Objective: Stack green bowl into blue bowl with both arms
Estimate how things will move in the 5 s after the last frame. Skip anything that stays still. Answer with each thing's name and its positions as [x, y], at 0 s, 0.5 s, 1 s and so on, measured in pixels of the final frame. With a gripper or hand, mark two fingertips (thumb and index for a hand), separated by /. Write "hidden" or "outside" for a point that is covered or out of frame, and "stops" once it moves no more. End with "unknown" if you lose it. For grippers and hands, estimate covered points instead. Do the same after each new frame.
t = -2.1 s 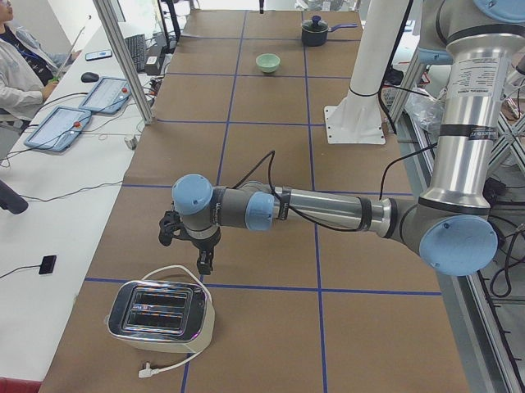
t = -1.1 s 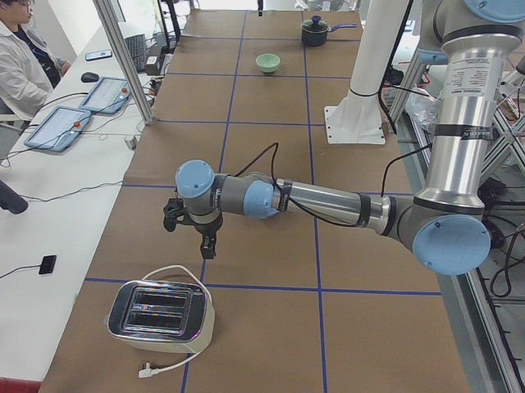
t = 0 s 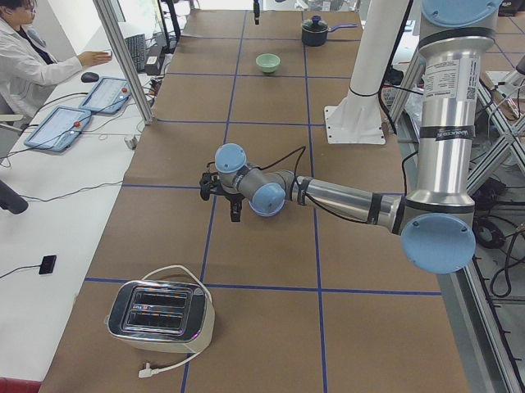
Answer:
blue bowl: [266, 205] [266, 205] [266, 205] [266, 205] [266, 204] [263, 201] [254, 173] [249, 143] [245, 118] [245, 109] [246, 112]
robot's left gripper: [237, 218]/[238, 195] [248, 221]/[250, 199] [257, 224]/[259, 202] [264, 221]/[265, 205] [265, 218]/[265, 211] [263, 211]/[263, 210] [253, 176]/[253, 175] [249, 139]/[248, 139] [253, 126]/[253, 125] [253, 119]/[253, 119] [253, 124]/[252, 123]
robot's right gripper: [257, 26]/[256, 22] [258, 35]/[257, 31] [259, 41]/[257, 36] [260, 42]/[258, 37] [260, 42]/[258, 37] [259, 43]/[258, 38] [260, 43]/[258, 38] [260, 45]/[258, 39] [261, 49]/[258, 44] stops

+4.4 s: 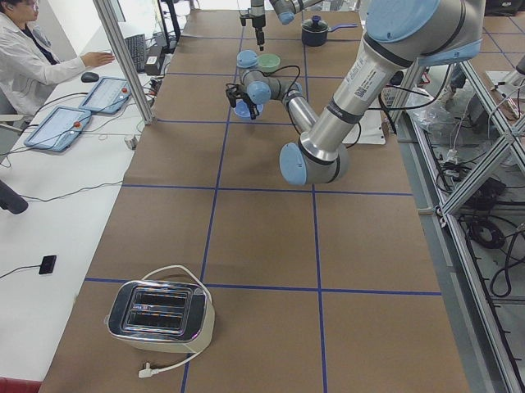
green bowl: [267, 63] [267, 63] [267, 63] [267, 63] [267, 63] [267, 63] [267, 63] [264, 63] [262, 62] [257, 66] [251, 77]
robot's left gripper: [253, 119]/[253, 119] [253, 123]/[253, 123] [252, 124]/[252, 122] [252, 126]/[249, 114] [237, 127]/[235, 111] [219, 138]/[220, 121] [216, 140]/[217, 123] [216, 140]/[217, 123] [215, 140]/[216, 124] [208, 152]/[210, 135] [204, 164]/[209, 147]
robot's right gripper: [262, 51]/[259, 46] [262, 52]/[259, 46] [262, 52]/[259, 46] [261, 52]/[259, 47] [263, 55]/[260, 50] [265, 58]/[263, 54] [265, 60]/[264, 58] [265, 60]/[264, 59] [263, 59]/[263, 59] [252, 58]/[252, 58] [242, 63]/[242, 62]

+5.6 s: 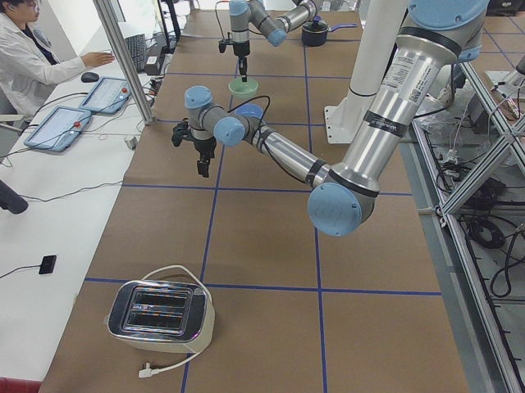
green bowl: [243, 88] [243, 95] [243, 101] [244, 105] [245, 106] [246, 108] stops
robot's left gripper: [206, 176]/[212, 159] [206, 186]/[212, 168] [207, 191]/[213, 173] [207, 192]/[213, 174] [207, 193]/[213, 175] [207, 194]/[213, 176] [207, 194]/[213, 176] [207, 194]/[213, 176] [207, 194]/[213, 175] [207, 194]/[213, 176] [203, 192]/[209, 174]
robot's right gripper: [244, 82]/[244, 81] [246, 90]/[246, 90] [246, 95]/[246, 94] [244, 100]/[244, 99] [246, 102]/[246, 101] [246, 102]/[246, 102] [246, 102]/[246, 102] [246, 102]/[246, 102] [246, 102]/[246, 102] [246, 104]/[246, 98] [241, 100]/[242, 92]

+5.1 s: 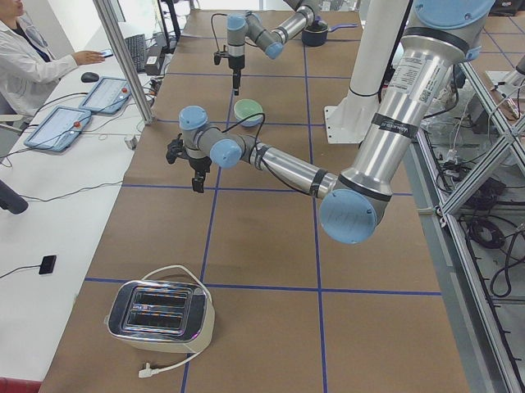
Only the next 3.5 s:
hand on the left: [97, 54]/[106, 56] [82, 48]/[90, 51] [64, 62]/[69, 65] [49, 69]/[54, 73] [42, 65]/[47, 70] [42, 63]/[48, 68] [46, 64]/[52, 68] [49, 65]/[55, 69]
hand on the right: outside outside outside [35, 46]/[37, 54] [35, 31]/[35, 40] [51, 25]/[50, 34] [72, 18]/[70, 27] [85, 14]/[84, 22]
robot's left gripper: [201, 192]/[207, 174] [189, 208]/[198, 188] [182, 230]/[193, 209] [184, 241]/[195, 218] [191, 252]/[201, 228] [197, 259]/[206, 235] [199, 271]/[209, 244] [215, 293]/[224, 265]
robot's right gripper: [237, 96]/[238, 88] [224, 79]/[226, 73] [224, 51]/[225, 46] [230, 27]/[232, 23] [247, 21]/[248, 15] [258, 17]/[258, 11] [262, 16]/[262, 10] [270, 15]/[271, 9]

